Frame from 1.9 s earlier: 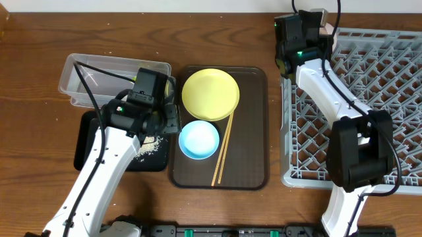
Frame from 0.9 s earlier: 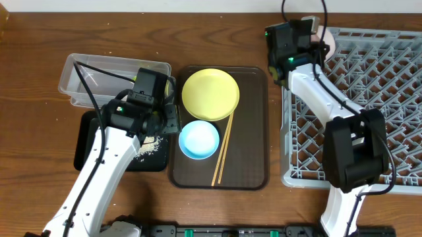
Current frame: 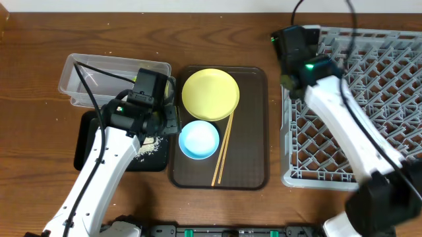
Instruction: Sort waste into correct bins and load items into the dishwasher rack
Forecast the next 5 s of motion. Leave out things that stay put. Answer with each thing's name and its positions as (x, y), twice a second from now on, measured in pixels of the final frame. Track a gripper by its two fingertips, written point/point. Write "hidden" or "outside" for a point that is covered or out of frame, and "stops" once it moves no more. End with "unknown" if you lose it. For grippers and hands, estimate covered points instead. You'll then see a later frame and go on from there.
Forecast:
light blue bowl: (199, 140) (199, 141) (200, 141) (216, 131) (296, 74) (376, 16) (376, 52) (372, 57) (363, 62) hidden (338, 81)
robot's left gripper: (155, 124)/(176, 122) (119, 137)/(143, 127) (114, 138)/(140, 127) stops
robot's right gripper: (297, 63)/(319, 64) (238, 96)/(260, 92) (212, 137)/(224, 132) (218, 134)/(218, 134) (293, 53)/(293, 53) (394, 29)/(394, 29) (388, 56)/(388, 56) (382, 62)/(382, 62) (372, 68)/(374, 68) (348, 80)/(364, 79) (324, 61)/(351, 65)

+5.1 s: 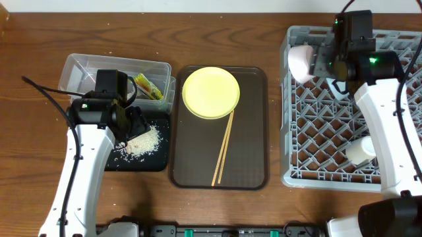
wooden chopstick: (226, 147) (226, 147) (226, 147) (226, 147) (229, 146) (238, 145) (262, 134) (302, 115) (313, 117) (308, 127) (306, 130)
robot's right gripper: (308, 62)/(334, 65) (236, 112)/(258, 108) (223, 148)/(242, 144) (225, 149)/(243, 146) (224, 150)/(243, 148) (239, 150)/(240, 150) (257, 140)/(257, 140) (303, 114)/(303, 114) (317, 121)/(317, 121) (312, 118)/(321, 118) (269, 97)/(286, 94)

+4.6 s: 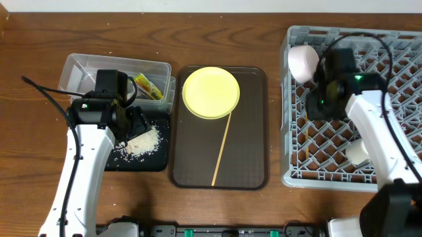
wooden chopstick: (222, 149) (222, 149) (222, 149) (230, 149) (249, 135) (289, 113) (318, 120) (313, 133) (313, 137) (313, 137) hidden
robot's right gripper: (310, 110)/(321, 110) (256, 102)/(273, 98) (217, 142)/(233, 138) (226, 150)/(230, 149) (246, 142)/(246, 142) (296, 110)/(296, 110) (323, 114)/(323, 114) (315, 115)/(323, 114) (286, 72)/(301, 70) (233, 87)/(249, 84) (235, 100)/(241, 99)

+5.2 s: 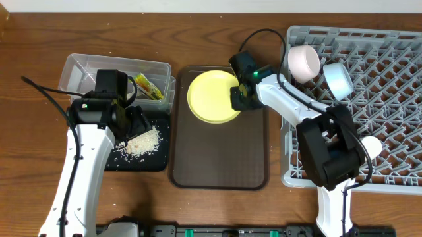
yellow plate: (216, 97) (228, 90) (276, 81) (318, 87) (317, 96) (315, 99) (321, 101) (311, 101) (308, 101) stops
robot's left gripper: (113, 138)/(141, 125) (113, 138)/(141, 125) (113, 138)/(141, 125) (113, 138)/(141, 125) (113, 138)/(141, 125) (113, 138)/(141, 125) (113, 138)/(141, 125) (113, 138)/(141, 125) (113, 138)/(141, 125) (135, 120)/(163, 115) (138, 140)/(167, 137)
robot's right gripper: (242, 104)/(244, 104) (252, 99)/(252, 99) (307, 73)/(307, 73) (362, 83)/(362, 83) (349, 90)/(349, 90) (350, 92)/(350, 92) (355, 90)/(355, 90) (329, 88)/(330, 88) (301, 84)/(322, 84) (328, 74)/(365, 81) (326, 93)/(361, 101)

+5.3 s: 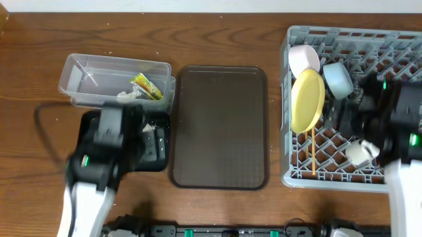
robot's left gripper: (133, 141)/(163, 139) (126, 149)/(158, 148) (126, 149)/(158, 148) (126, 149)/(158, 148) (126, 149)/(158, 148) (126, 149)/(158, 148) (126, 149)/(158, 148) (126, 149)/(158, 148) (121, 151)/(152, 148) (121, 139)/(151, 138) (119, 135)/(149, 134)
robot's right gripper: (323, 110)/(359, 117) (320, 135)/(357, 140) (319, 142)/(355, 148) (321, 126)/(359, 129) (314, 130)/(353, 127) (307, 136)/(344, 133) stops

